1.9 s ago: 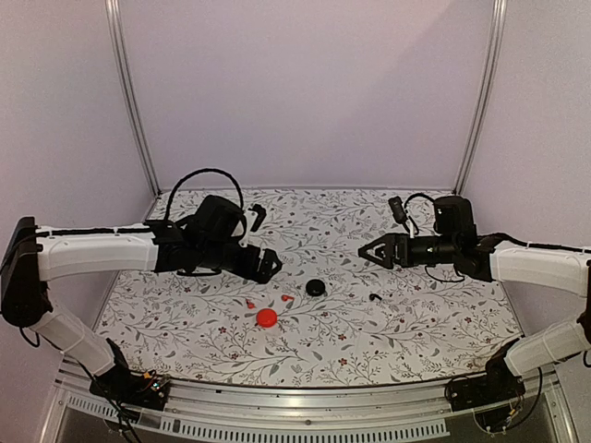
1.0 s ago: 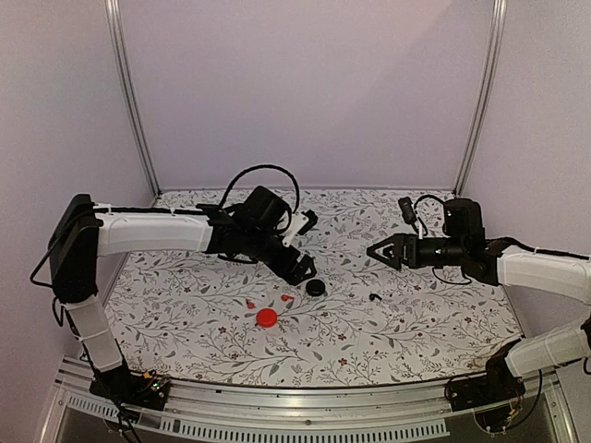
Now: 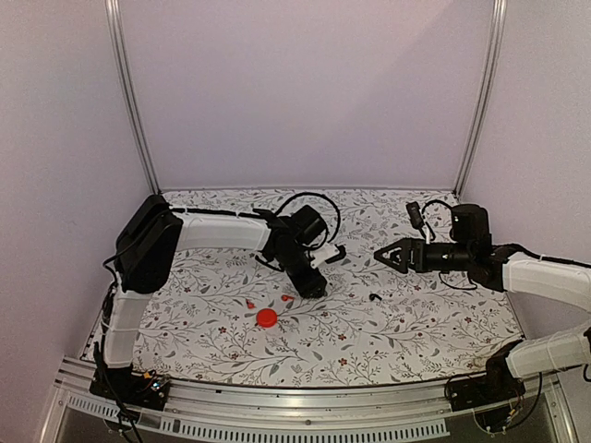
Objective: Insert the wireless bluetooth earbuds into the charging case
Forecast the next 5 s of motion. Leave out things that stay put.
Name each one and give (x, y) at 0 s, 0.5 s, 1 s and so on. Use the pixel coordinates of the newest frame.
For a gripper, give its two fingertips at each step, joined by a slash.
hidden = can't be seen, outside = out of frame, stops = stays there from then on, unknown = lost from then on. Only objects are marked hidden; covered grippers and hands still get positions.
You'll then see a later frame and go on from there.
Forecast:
black round charging case: (316, 288) (316, 288) (316, 288) (317, 284) (319, 273) (315, 271) (314, 280) (314, 286) (314, 287) (310, 290) (306, 293)
robot's left gripper: (310, 279)/(321, 296) (313, 280)/(321, 294) (313, 280)/(321, 294) (315, 281)/(322, 292) (320, 266)/(320, 274) (316, 276)/(304, 283) (320, 287)/(302, 293) (321, 293)/(301, 298) (322, 292)/(301, 297) (323, 296)/(302, 299) (313, 272)/(282, 281)
robot's right gripper: (376, 255)/(391, 256) (377, 257)/(391, 257) (377, 257)/(391, 258) (378, 257)/(392, 258) (383, 255)/(390, 236) (369, 264)/(364, 227) (343, 295)/(332, 256) (330, 299)/(320, 266) (321, 306)/(313, 282) (315, 301)/(310, 287) (313, 301)/(309, 290)

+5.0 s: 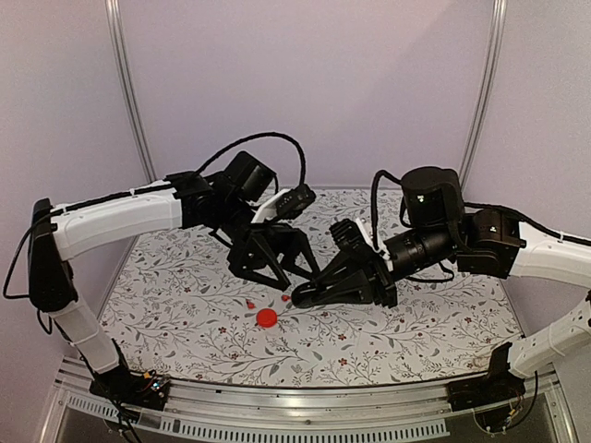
black round charging case: (306, 295) (316, 256) (313, 240) (312, 239) (322, 227) (322, 236) (321, 242) (319, 245) (319, 246) (298, 240) (283, 255)
robot's left gripper: (318, 277)/(286, 285) (270, 222)/(260, 244) (283, 242)/(282, 262) (300, 243)/(300, 263) (274, 204)/(297, 239) (301, 213)/(323, 250) (311, 228)/(327, 260) (313, 231)/(327, 259) (315, 237)/(325, 258) (304, 237)/(311, 257) (297, 265)/(283, 282)
robot's right gripper: (313, 301)/(309, 290) (322, 259)/(320, 253) (319, 242)/(318, 240) (316, 242)/(316, 240) (324, 228)/(326, 228) (324, 237)/(327, 238) (320, 243)/(324, 243) (318, 246)/(322, 246) (317, 247)/(322, 247) (325, 238)/(334, 229) (343, 276)/(339, 238)

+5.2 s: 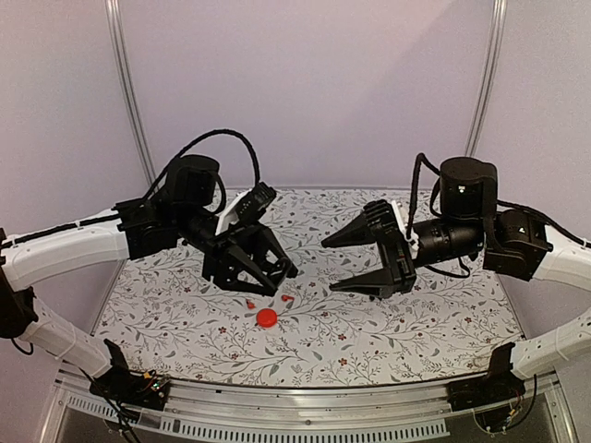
black round charging case: (279, 270) (289, 295) (293, 312) (294, 319) (291, 321) (294, 292) (301, 249) (299, 255) stops
robot's left gripper: (294, 275)/(275, 291) (304, 301)/(280, 314) (309, 318)/(283, 330) (312, 326)/(285, 337) (317, 324)/(280, 340) (276, 252)/(258, 283) (288, 251)/(287, 272) (296, 255)/(296, 270) (298, 260)/(298, 267) (291, 256)/(290, 264) (292, 255)/(290, 263)
robot's right gripper: (330, 287)/(322, 246) (308, 318)/(295, 279) (299, 324)/(291, 301) (296, 330)/(289, 313) (295, 332)/(289, 319) (296, 297)/(294, 285) (306, 250)/(306, 241) (300, 260)/(301, 251) (301, 263)/(302, 253) (308, 256)/(310, 230) (306, 259)/(307, 236)

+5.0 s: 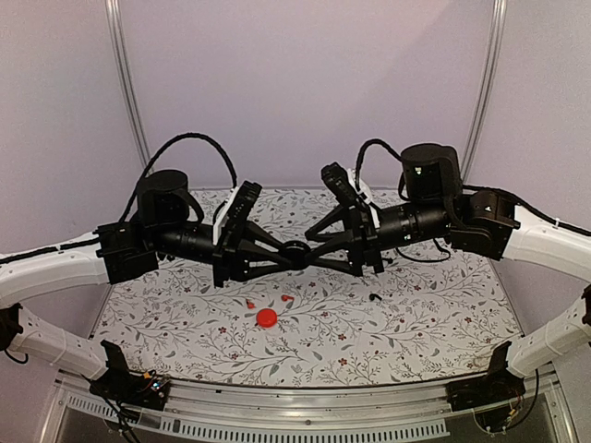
robot's right gripper: (306, 259)/(306, 237) (304, 262)/(303, 249) (305, 260)/(304, 252) (303, 261)/(303, 254) (302, 264)/(302, 257) (304, 267)/(304, 260) (304, 266)/(304, 259) (304, 266)/(304, 259) (304, 266)/(304, 259) (309, 264)/(310, 246) (316, 246)/(321, 229)

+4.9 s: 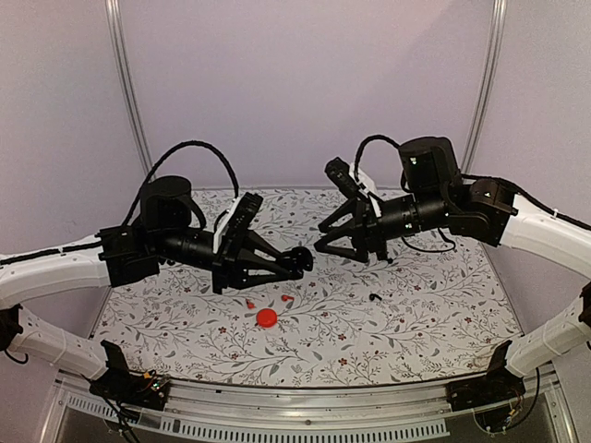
black round charging case: (295, 262) (283, 255) (275, 247) (270, 239) (271, 242) (272, 244) (272, 247) (272, 247) (276, 254) (287, 260) (289, 268)
robot's left gripper: (291, 266)/(289, 274) (282, 262)/(281, 270) (269, 246)/(268, 256) (269, 242)/(269, 252) (272, 245)/(271, 255) (273, 247)/(272, 257) (274, 250)/(273, 260) (274, 251)/(273, 261) (271, 242)/(271, 271) (272, 257)/(271, 289) (282, 266)/(281, 289)
robot's right gripper: (316, 246)/(320, 229) (322, 244)/(324, 218) (307, 244)/(303, 219) (285, 242)/(286, 224) (281, 242)/(283, 228) (279, 240)/(279, 231) (277, 242)/(277, 236) (277, 242)/(277, 236) (282, 247)/(282, 241) (292, 251)/(292, 245) (296, 266)/(296, 260)

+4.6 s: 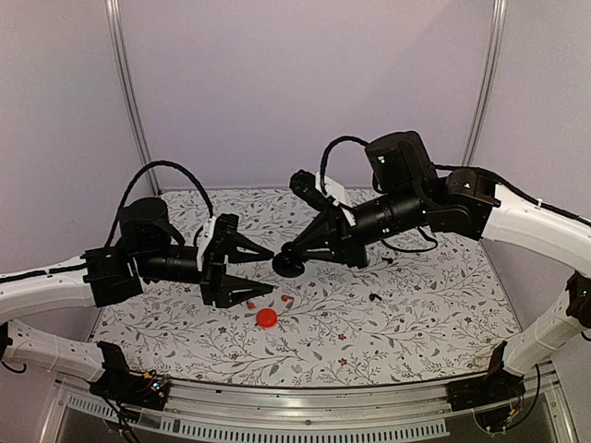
black round charging case: (288, 261) (289, 269) (291, 277) (291, 280) (292, 281) (290, 281) (283, 276) (280, 276) stops
robot's left gripper: (273, 257)/(272, 289) (284, 268)/(283, 290) (292, 282)/(290, 298) (293, 283)/(291, 297) (293, 286)/(292, 295) (291, 285)/(291, 294) (284, 280)/(285, 288) (279, 281)/(280, 289) stops
robot's right gripper: (293, 254)/(293, 248) (295, 266)/(296, 261) (294, 271)/(294, 266) (293, 274)/(294, 269) (293, 277)/(294, 268) (303, 252)/(308, 227) (354, 239)/(364, 224) (363, 288)/(375, 277) (367, 297)/(379, 286) (371, 306)/(381, 297) (370, 312)/(380, 305)

